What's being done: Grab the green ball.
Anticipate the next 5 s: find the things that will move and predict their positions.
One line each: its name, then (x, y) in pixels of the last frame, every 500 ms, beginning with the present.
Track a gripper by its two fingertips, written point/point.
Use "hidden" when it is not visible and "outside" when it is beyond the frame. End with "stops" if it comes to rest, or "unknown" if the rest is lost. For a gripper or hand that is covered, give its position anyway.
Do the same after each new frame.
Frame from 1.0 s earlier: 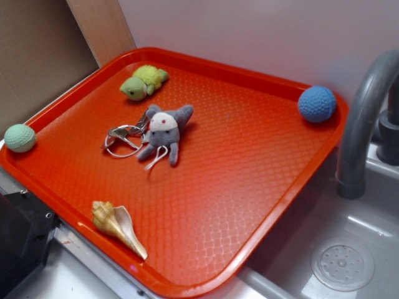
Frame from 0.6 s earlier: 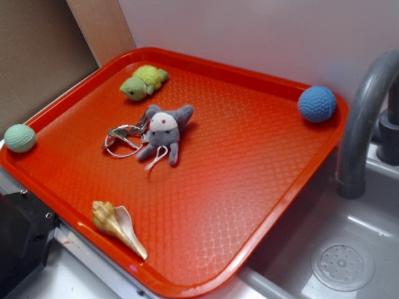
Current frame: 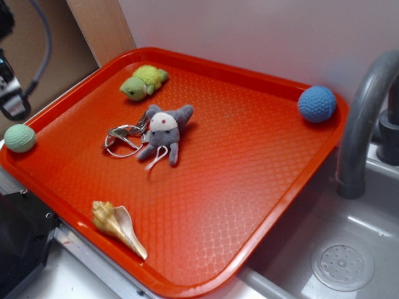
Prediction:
light green ball: (20, 138) (21, 137) (27, 133) (34, 128) (36, 138) (37, 138) (36, 139) (37, 145) (34, 153) (37, 127) (39, 80)
black robot gripper: (19, 116)/(10, 83) (32, 155)/(26, 122) (50, 165)/(42, 133) (57, 144)/(46, 118) (36, 141)/(31, 110) (26, 136)/(20, 104) (29, 140)/(22, 109) (35, 165)/(30, 132) (37, 178)/(32, 143) (44, 145)/(30, 118) (52, 88)/(26, 72)

